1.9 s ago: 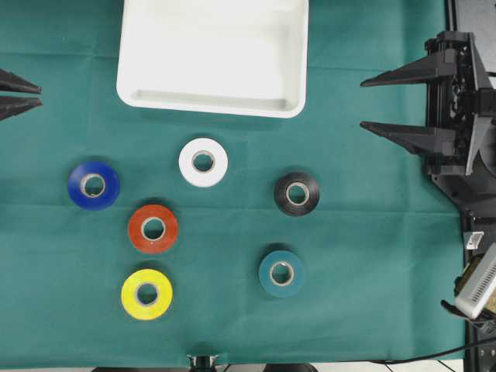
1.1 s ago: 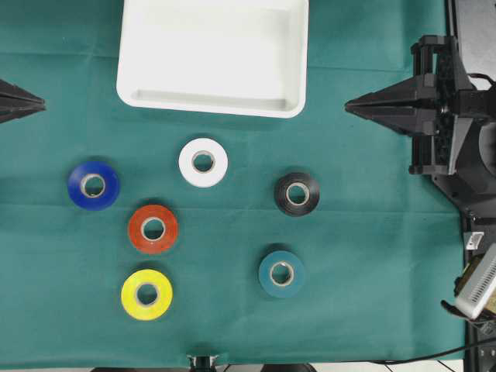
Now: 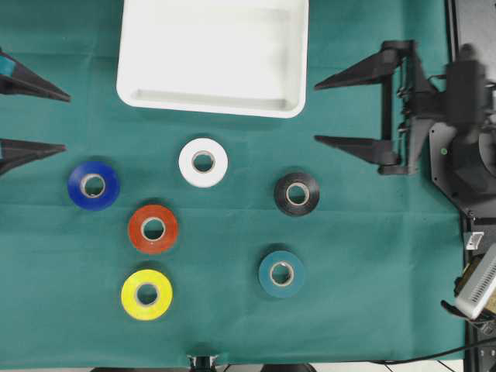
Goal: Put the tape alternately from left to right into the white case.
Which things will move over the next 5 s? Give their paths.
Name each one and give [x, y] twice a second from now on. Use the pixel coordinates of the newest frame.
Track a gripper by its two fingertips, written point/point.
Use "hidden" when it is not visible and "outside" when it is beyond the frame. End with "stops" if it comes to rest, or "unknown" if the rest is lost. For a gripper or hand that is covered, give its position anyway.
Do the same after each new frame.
robot's left gripper: [66, 91]/[58, 155] [96, 103]/[91, 163] [128, 116]/[126, 171] [137, 121]/[136, 175] stops
robot's right gripper: [319, 144]/[319, 83] [293, 149]/[293, 92] [270, 155]/[270, 100] [255, 159]/[256, 108] [254, 160]/[255, 108] [255, 168]/[254, 116] [267, 198]/[261, 147] [276, 220]/[267, 169] [285, 218]/[277, 169] [308, 231]/[300, 184] [312, 231]/[304, 184]

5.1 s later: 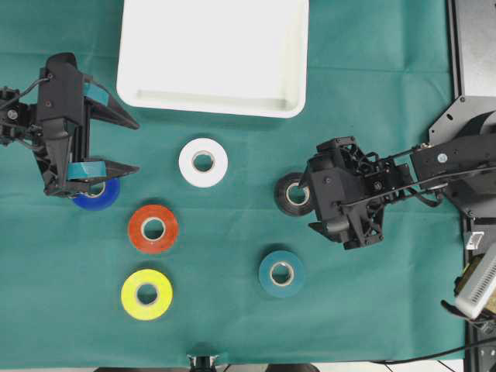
black tape roll: [297, 194] [297, 194] [297, 194] [297, 194] [297, 194] [293, 195] [291, 196] [278, 172] [264, 120] [263, 69] [263, 67]
robot's right gripper: [311, 231]/[304, 184] [310, 230]/[303, 187] [303, 233]/[297, 191] [301, 219]/[299, 204] [300, 213]/[299, 208] [294, 218]/[294, 213] [294, 218]/[293, 213] [282, 206]/[281, 201] [261, 141]/[262, 136] [258, 91]/[259, 86] [259, 89]/[260, 84]

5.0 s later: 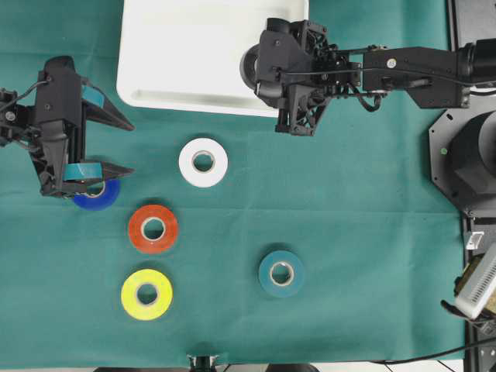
black tape roll: [263, 67] [255, 81] stops
robot's left gripper: [132, 123]/[131, 176] [132, 123]/[131, 176] [132, 123]/[131, 176] [132, 123]/[131, 176] [132, 123]/[131, 176] [132, 123]/[131, 176] [132, 123]/[131, 176] [143, 133]/[141, 185] [176, 150]/[174, 200] [197, 155]/[195, 204] [207, 160]/[206, 207]
robot's right gripper: [259, 89]/[260, 84] [256, 98]/[262, 74] [255, 109]/[266, 63] [254, 117]/[263, 70] [253, 174]/[252, 124] [259, 204]/[254, 154] stops

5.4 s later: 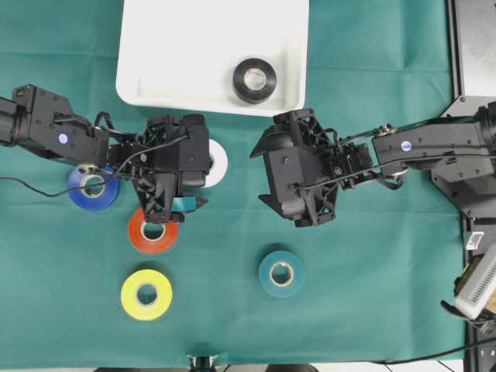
white tape roll: [203, 162] [203, 162] [202, 162] [195, 165] [196, 162] [192, 153] [186, 109] [168, 63] [165, 60] stops
robot's left gripper: [208, 160]/[207, 207] [207, 171]/[206, 193] [207, 174]/[207, 188] [200, 175]/[200, 189] [200, 172]/[199, 187] [195, 163]/[195, 179] [189, 114]/[189, 130] [175, 74]/[176, 89] [172, 73]/[173, 88] [163, 62]/[168, 107] [161, 61]/[167, 110]

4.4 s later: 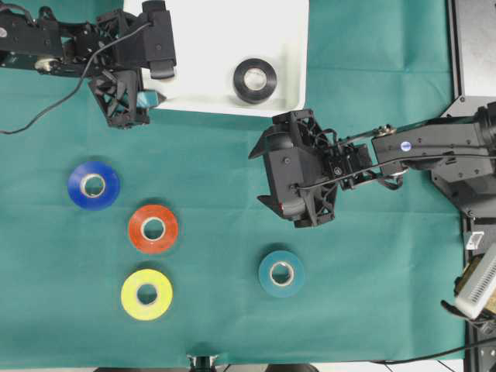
robot's left gripper: [165, 65]/[169, 102] [161, 60]/[167, 110] [154, 71]/[158, 121] [148, 125]/[141, 177] [140, 132]/[131, 183] stops
robot's right gripper: [260, 205]/[254, 155] [260, 205]/[254, 155] [260, 205]/[254, 155] [260, 205]/[254, 155] [260, 205]/[254, 155] [260, 205]/[254, 155] [264, 225]/[257, 175] [275, 268]/[262, 218] [282, 284]/[268, 235] [283, 281]/[270, 234] [280, 280]/[268, 235]

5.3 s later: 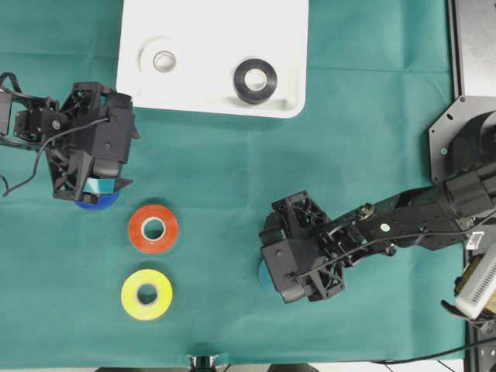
teal tape roll: [281, 274] [277, 272] [273, 273] [266, 258] [254, 229] [243, 194] [235, 137] [226, 79] [219, 31] stops
robot's right gripper: [279, 281]/[267, 235] [270, 263]/[269, 258] [270, 263]/[269, 258] [264, 268]/[263, 263] [258, 246]/[256, 241] [239, 184]/[238, 179] [231, 104]/[232, 99] [224, 37]/[226, 33] [222, 17]/[224, 12] [222, 20]/[227, 8] [218, 36]/outside

